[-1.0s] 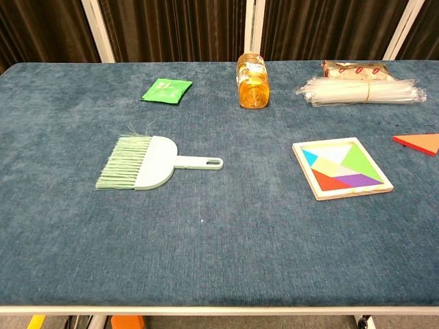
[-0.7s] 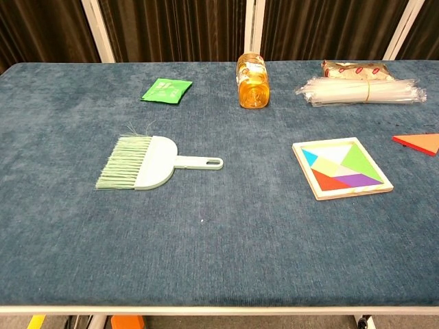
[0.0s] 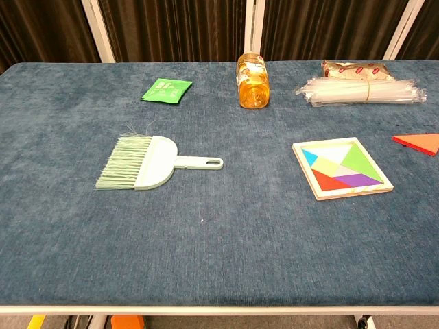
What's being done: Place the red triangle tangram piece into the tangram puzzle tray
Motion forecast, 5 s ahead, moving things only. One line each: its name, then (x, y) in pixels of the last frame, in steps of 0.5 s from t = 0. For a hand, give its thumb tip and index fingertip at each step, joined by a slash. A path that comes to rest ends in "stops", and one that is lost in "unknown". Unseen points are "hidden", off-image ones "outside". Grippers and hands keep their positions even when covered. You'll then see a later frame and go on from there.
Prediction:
red triangle tangram piece: (423, 143) (423, 143) (423, 143) (423, 143) (423, 143) (423, 143) (423, 143) (421, 142) (406, 134) (367, 130) (350, 141)
five-fingered robot hand: outside (438, 149)/(426, 99) (438, 159)/(405, 110) (433, 160)/(405, 127) (432, 161)/(408, 133) (435, 159)/(413, 134) (434, 158)/(414, 136) (430, 157)/(411, 135) (418, 148)/(396, 127) (379, 144)/(357, 123) (359, 156)/(342, 133)

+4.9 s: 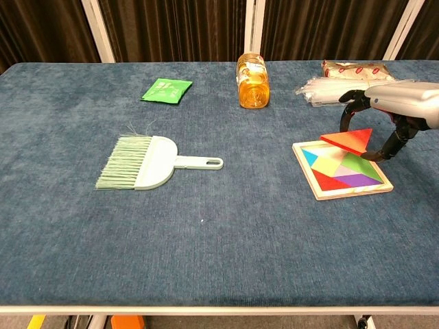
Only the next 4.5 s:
red triangle tangram piece: (351, 141) (344, 143) (336, 143) (334, 147) (332, 148) stops
five-fingered robot hand: (361, 156)/(343, 133) (352, 158)/(337, 135) (343, 158)/(329, 136) (340, 162)/(327, 139) (340, 162)/(326, 140) (339, 162)/(325, 140) (340, 163)/(325, 140) (344, 162)/(326, 134) (353, 153)/(332, 107) outside

